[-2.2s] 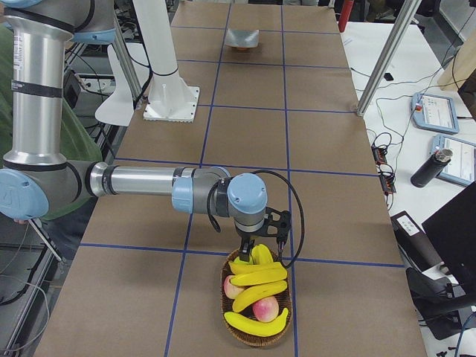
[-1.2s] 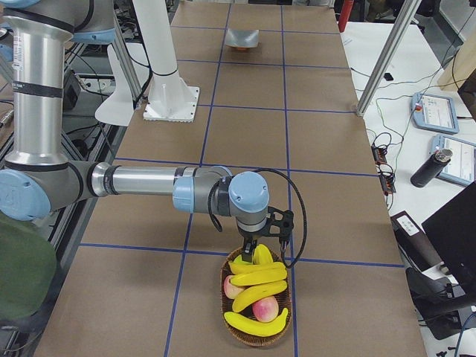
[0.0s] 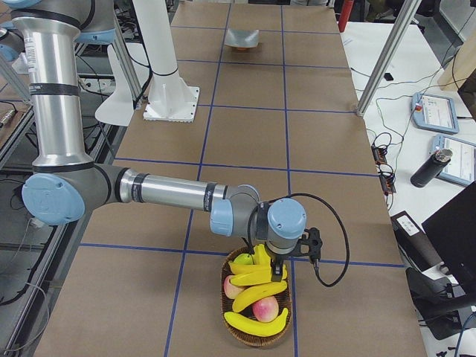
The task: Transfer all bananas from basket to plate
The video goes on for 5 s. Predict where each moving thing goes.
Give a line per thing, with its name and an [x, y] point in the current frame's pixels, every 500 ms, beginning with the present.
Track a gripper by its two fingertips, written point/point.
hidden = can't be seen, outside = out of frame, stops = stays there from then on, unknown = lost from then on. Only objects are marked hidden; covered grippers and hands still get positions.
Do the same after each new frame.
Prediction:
robot's right gripper: [275, 244]/[274, 273] [279, 248]/[282, 275] [274, 248]/[279, 275] [277, 247]/[282, 273] [277, 250]/[282, 278] [272, 258]/[278, 285] [270, 260]/[275, 287] [267, 263]/[271, 288] [266, 265]/[269, 284] [267, 266]/[269, 279] [276, 257]/[277, 269]

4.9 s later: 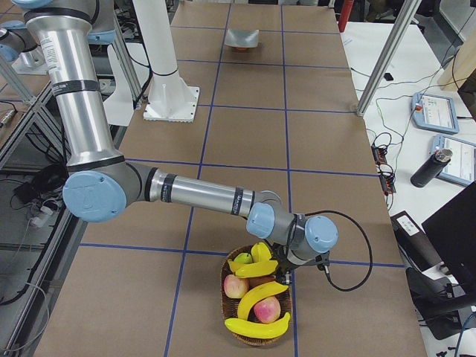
yellow banana: hidden hidden [310, 207] [322, 173] [334, 146] [337, 126] [334, 108] [331, 89] [325, 81] [320, 73] [316, 67]
robot's left gripper: outside outside outside/[293, 0] [301, 17]/[301, 22] [298, 38]/[303, 38] [289, 58]/[297, 51] [283, 66]/[293, 57] [273, 73]/[284, 61] [275, 71]/[287, 58] [284, 63]/[297, 47] [290, 61]/[302, 45]
robot's right gripper: [271, 261]/[273, 274] [288, 243]/[289, 256] [314, 213]/[315, 225] [330, 168]/[327, 178] [336, 138]/[331, 147] [339, 120]/[332, 129] [333, 102]/[327, 111] [328, 82]/[323, 91] [323, 68]/[318, 77] [322, 65]/[316, 74] [318, 63]/[312, 71]

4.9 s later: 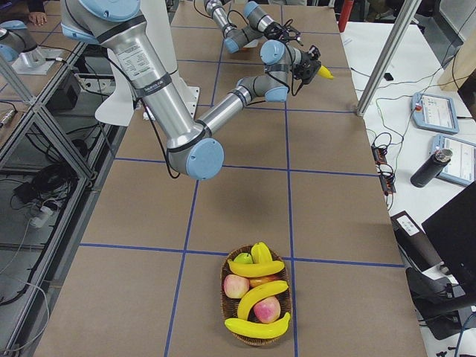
robot's left gripper: [289, 61]/[302, 45] [290, 62]/[303, 46] [290, 64]/[302, 49] [290, 65]/[302, 50] [291, 65]/[302, 51] [293, 65]/[302, 54] [294, 64]/[302, 55] [295, 63]/[301, 57] [295, 64]/[301, 57] [302, 57]/[307, 51] [312, 49]/[317, 44]
robot's right gripper: [319, 62]/[313, 71] [317, 66]/[311, 74] [317, 66]/[311, 74] [315, 65]/[309, 73] [313, 65]/[307, 72] [312, 64]/[306, 72] [311, 65]/[305, 73] [311, 64]/[305, 72] [313, 60]/[300, 77] [314, 61]/[302, 79] [318, 78]/[309, 97]

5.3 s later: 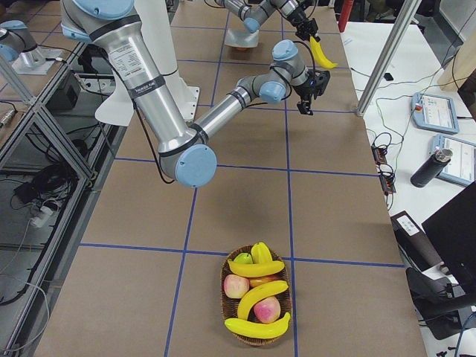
yellow banana: [320, 55] [314, 42] [307, 31] [297, 26] [286, 21] [277, 18] [272, 21] [267, 24] [263, 27] [261, 29] [259, 31]
robot's left gripper: [314, 43]/[318, 40] [314, 24]/[317, 27] [302, 14]/[303, 17] [285, 8]/[287, 10] outside [267, 8]/[270, 9] [259, 17]/[261, 19] [257, 15]/[259, 16] [254, 16]/[256, 16] [251, 18]/[253, 18] [250, 19]/[251, 19]
robot's right gripper: [319, 96]/[312, 114] [320, 122]/[318, 137] [319, 143]/[321, 159] [316, 159]/[319, 176] [313, 163]/[317, 181] stops

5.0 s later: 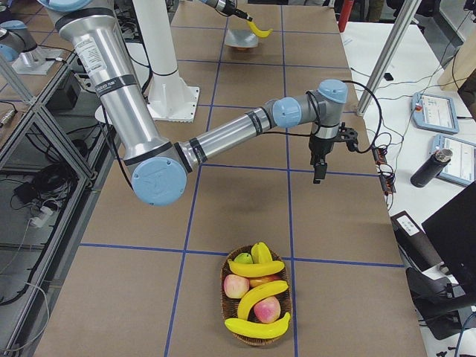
yellow banana: [259, 31] [256, 33] [254, 34] [251, 36] [248, 38] [245, 39] stops
robot's left gripper: [250, 19]/[251, 19] [247, 22]/[249, 22] [244, 24]/[246, 24] [244, 22]/[245, 23] [244, 22]/[245, 23] [242, 22]/[245, 22] [241, 22]/[244, 22] [241, 22]/[244, 22] [243, 18]/[245, 19] [253, 17]/[254, 21] [270, 18]/[272, 23]
robot's right gripper: [313, 165]/[316, 183] [311, 163]/[313, 181] [310, 162]/[313, 180] [310, 162]/[313, 180] [310, 162]/[313, 180] [310, 163]/[313, 181] [310, 164]/[313, 182] [311, 164]/[313, 182] [311, 169]/[313, 187] [311, 172]/[313, 190] [314, 179]/[316, 198]

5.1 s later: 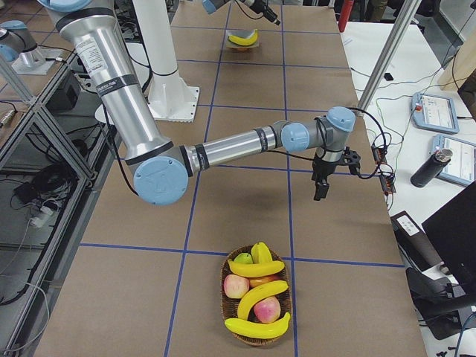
robot's left gripper: [276, 17]/[279, 23] [304, 11]/[307, 19] [315, 7]/[316, 17] [304, 7]/[302, 18] [290, 9]/[287, 17] [284, 7]/[281, 15] stops
robot's right gripper: [314, 180]/[316, 199] [312, 196]/[316, 216] [299, 225]/[303, 249] [291, 239]/[294, 264] [285, 252]/[288, 278] [282, 263]/[285, 291] [283, 255]/[285, 283] [272, 254]/[273, 282] [264, 252]/[263, 279] [260, 251]/[258, 278] [256, 256]/[254, 276]

